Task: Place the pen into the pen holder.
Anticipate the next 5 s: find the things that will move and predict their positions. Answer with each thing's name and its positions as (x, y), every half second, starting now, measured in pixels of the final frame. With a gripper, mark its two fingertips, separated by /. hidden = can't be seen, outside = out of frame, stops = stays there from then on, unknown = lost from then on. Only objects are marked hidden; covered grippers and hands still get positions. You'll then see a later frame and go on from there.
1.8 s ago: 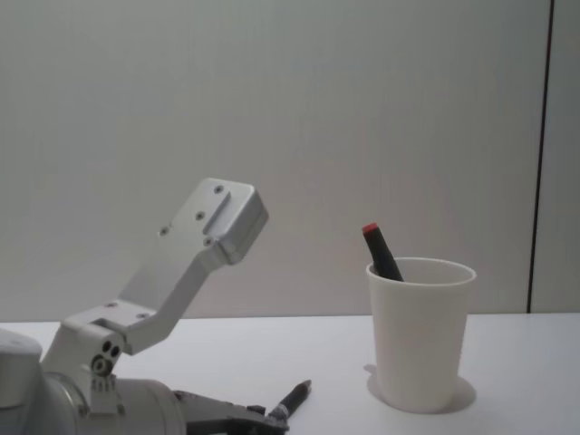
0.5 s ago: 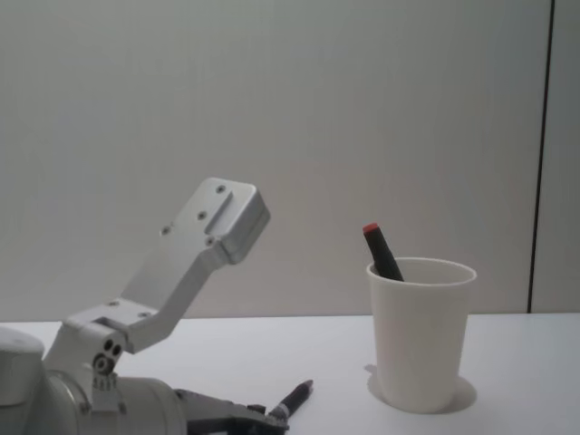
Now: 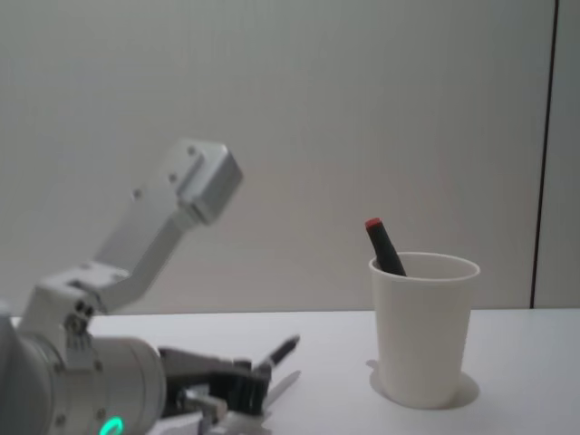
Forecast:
black ballpoint pen: (254, 379) (239, 315) (249, 222) (278, 123) (302, 68) (310, 47) (312, 40) stops
left gripper: (248, 372)/(264, 386) (236, 308)/(251, 315) (245, 217)/(261, 220) (274, 119)/(290, 120) (298, 64)/(313, 63) (306, 42)/(322, 39) (310, 34)/(325, 32) stops
right gripper: outside outside outside outside outside outside outside outside outside (554, 170)/(578, 202) (515, 112)/(559, 153)

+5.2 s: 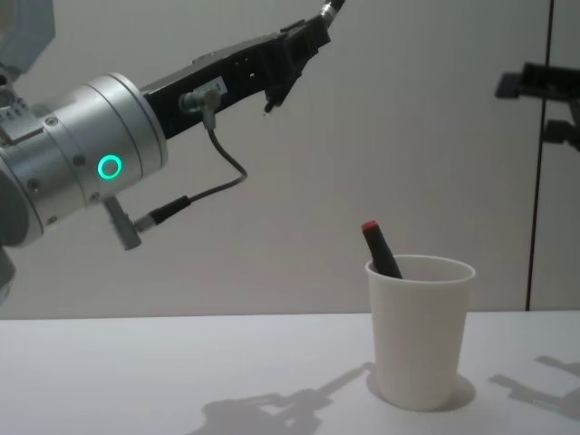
right gripper: (498, 86)/(546, 131) (452, 55)/(481, 84) (405, 25)/(417, 38) (368, 0)/(366, 0) (369, 0)/(367, 4) (364, 0)/(361, 26) (355, 0)/(352, 40) (346, 0)/(344, 40) (342, 0)/(339, 40) (336, 0)/(333, 38) (333, 0)/(330, 35)

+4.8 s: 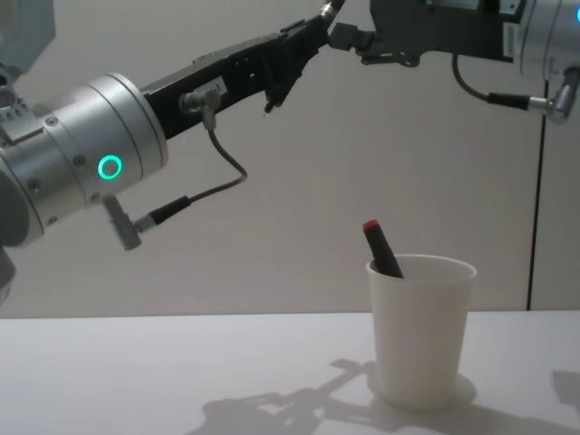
black ballpoint pen: (314, 37) (314, 37) (314, 37) (314, 37) (314, 38) (314, 38) (315, 37) (336, 32) (389, 23) (455, 63) (475, 91)
left gripper: (311, 32)/(326, 29) (311, 32)/(326, 29) (311, 32)/(326, 29) (311, 32)/(326, 29) (311, 32)/(326, 29) (306, 32)/(331, 28) (294, 34)/(345, 24) (283, 38)/(357, 21) stops
right gripper: (333, 0)/(331, 36) (333, 0)/(330, 33) (326, 0)/(325, 18) (324, 0)/(320, 6) (324, 0)/(320, 6) (324, 0)/(320, 5) (325, 0)/(321, 5) (344, 0)/(342, 3) (390, 0)/(392, 0) (445, 28)/(459, 28) (460, 53)/(479, 54)

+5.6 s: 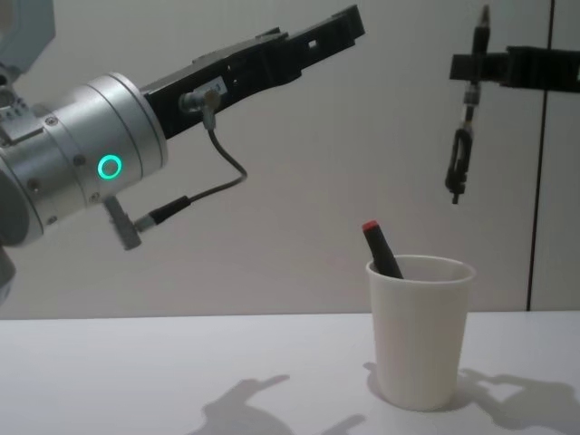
black ballpoint pen: (470, 104) (448, 125) (432, 160) (428, 233) (423, 306) (414, 307) stops
left gripper: (280, 39)/(360, 20) (280, 39)/(360, 20) (280, 39)/(360, 20) (280, 39)/(360, 20) (280, 39)/(360, 20) (280, 39)/(360, 20) (280, 39)/(360, 20) (279, 47)/(358, 31) (260, 105)/(342, 104) (233, 163)/(317, 180) (210, 190)/(296, 218)
right gripper: (451, 67)/(471, 69) (427, 90)/(445, 94) (410, 127)/(427, 132) (398, 154)/(415, 159) (385, 171)/(415, 170) (385, 162)/(440, 154) (422, 143)/(484, 133) (485, 130)/(552, 120) (493, 153)/(564, 141) (490, 187)/(565, 174) (493, 222)/(573, 208)

